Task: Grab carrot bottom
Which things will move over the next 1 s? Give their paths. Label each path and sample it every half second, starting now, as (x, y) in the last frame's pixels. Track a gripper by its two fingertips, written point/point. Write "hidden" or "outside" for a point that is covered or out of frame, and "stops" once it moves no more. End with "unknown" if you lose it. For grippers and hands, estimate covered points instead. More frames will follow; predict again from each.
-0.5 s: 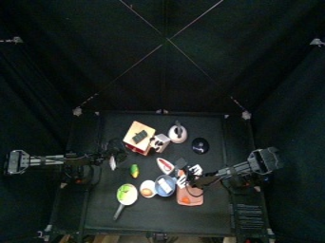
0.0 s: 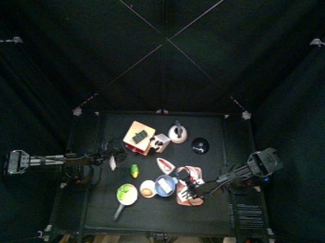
right gripper: (179, 194)/(194, 181) (178, 203)/(193, 190) (179, 203)/(192, 191)

